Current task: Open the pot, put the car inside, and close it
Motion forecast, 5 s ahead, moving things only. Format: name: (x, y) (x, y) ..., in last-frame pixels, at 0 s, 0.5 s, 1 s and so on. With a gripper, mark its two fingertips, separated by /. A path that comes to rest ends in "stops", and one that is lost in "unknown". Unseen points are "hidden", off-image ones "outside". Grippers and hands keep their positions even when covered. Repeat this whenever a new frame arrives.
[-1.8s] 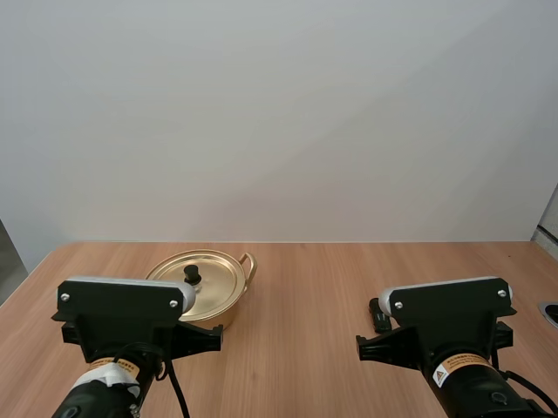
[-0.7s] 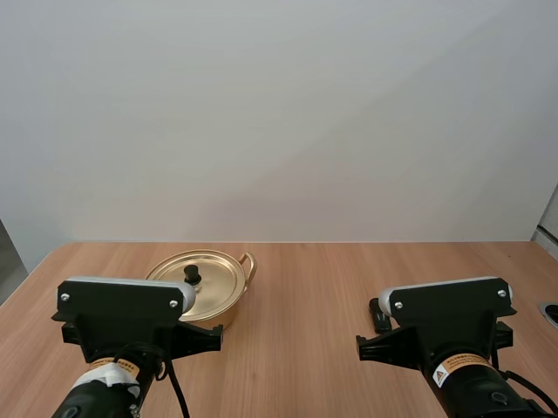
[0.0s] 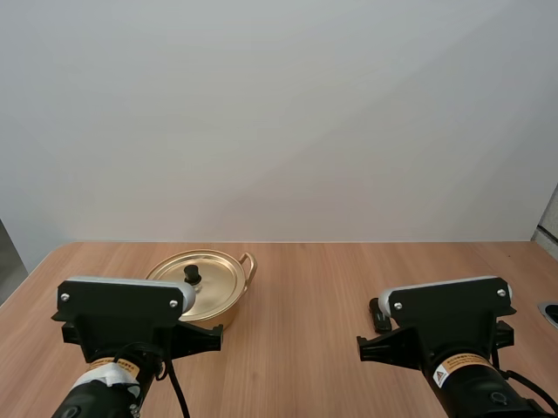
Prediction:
gold pot lid with black knob: (194, 285) (194, 285) (194, 285) (194, 285) (194, 285) (194, 285) (194, 285) (194, 285) (193, 285) (193, 285) (187, 164)
robot's left gripper: (169, 293)/(169, 293) (137, 218)/(137, 218) (123, 187)/(123, 187) (141, 176)/(141, 176) (162, 183)/(162, 183) (167, 224)/(198, 235) (177, 245)/(213, 258) (175, 259)/(209, 273) (174, 264)/(208, 278) (184, 268)/(197, 273) (193, 201)/(208, 205)
robot's right gripper: (410, 305)/(410, 305) (416, 272)/(416, 272) (447, 203)/(447, 203) (428, 240)/(428, 240) (426, 249)/(426, 249) stops

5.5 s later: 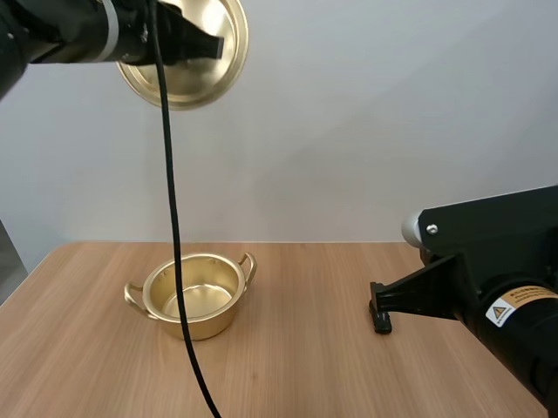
black toy car: (380, 316) (380, 316) (380, 316) (380, 316) (380, 316) (384, 318) (359, 247) (290, 196) (214, 222) (193, 268) (197, 299)
robot's left gripper: (156, 21)/(180, 27) outside outside outside outside outside outside outside outside outside outside
robot's right gripper: (427, 248)/(427, 248) (405, 244)/(405, 244) (388, 232)/(388, 232) (368, 288)/(391, 280) (362, 308)/(394, 298) (369, 308)/(386, 302) (358, 258)/(376, 253) (264, 156)/(282, 148) (185, 206)/(201, 194) (178, 283)/(189, 269) (184, 304)/(194, 289)

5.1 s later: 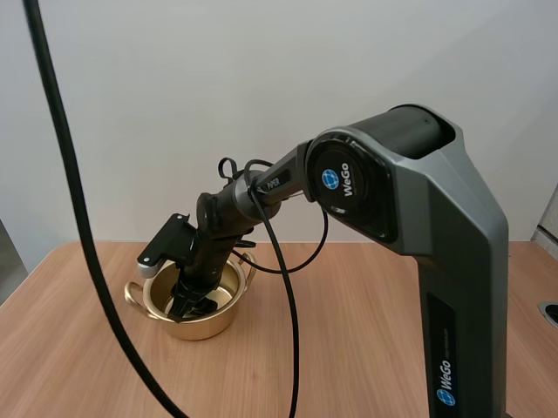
gold pot lid with black knob: hidden hidden hidden (133, 0) (180, 167) (187, 215) (194, 264) (197, 284) stops
robot's left gripper: outside outside outside outside (169, 153)/(186, 161) (181, 242)/(194, 249) (187, 259)/(200, 264) (189, 273)/(202, 278) (176, 257)/(209, 271) (175, 154)/(218, 163) (158, 171)/(209, 181)
robot's right gripper: (181, 308)/(196, 284) (176, 292)/(193, 265) (256, 109)/(262, 104) (374, 77)/(374, 77) (417, 128)/(417, 128) (419, 132)/(419, 132) (419, 134)/(419, 134) (419, 135)/(419, 135) (417, 136)/(417, 136) (394, 180)/(394, 180) (379, 239)/(379, 239)

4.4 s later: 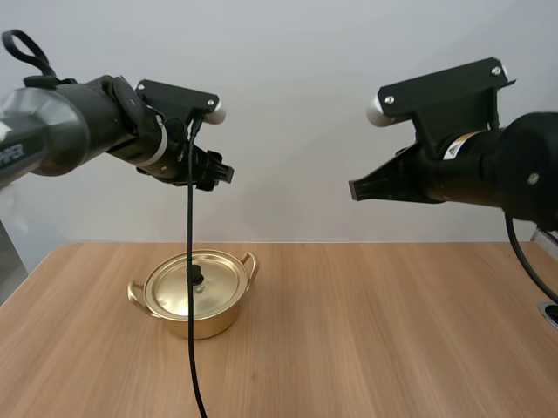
robot's left gripper: (175, 162)/(216, 173) (161, 160)/(212, 168) (136, 241)/(191, 248) (149, 275)/(204, 279) (140, 299)/(193, 294) (134, 299)/(188, 293) (148, 300)/(175, 295) (162, 298)/(162, 298) (154, 270)/(154, 270) stops
robot's right gripper: (397, 171)/(397, 171) (382, 219)/(382, 219) (386, 242)/(386, 242) (404, 248)/(404, 248) (389, 256)/(389, 256) (391, 247)/(391, 247) (393, 240)/(393, 240) (400, 241)/(400, 241) (393, 243)/(393, 243) (395, 253)/(395, 253) (382, 292)/(382, 292)

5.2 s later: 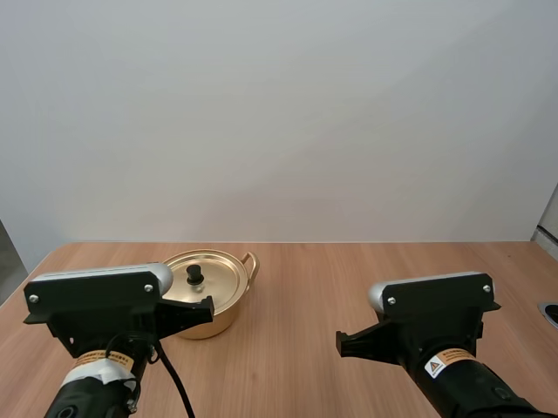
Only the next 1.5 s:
robot's left gripper: (154, 270)/(154, 270) (154, 270)/(154, 270) (156, 277)/(157, 277) (162, 296)/(162, 296)
robot's right gripper: (381, 300)/(381, 300) (395, 291)/(395, 291) (394, 305)/(394, 305) (394, 305)/(394, 305)

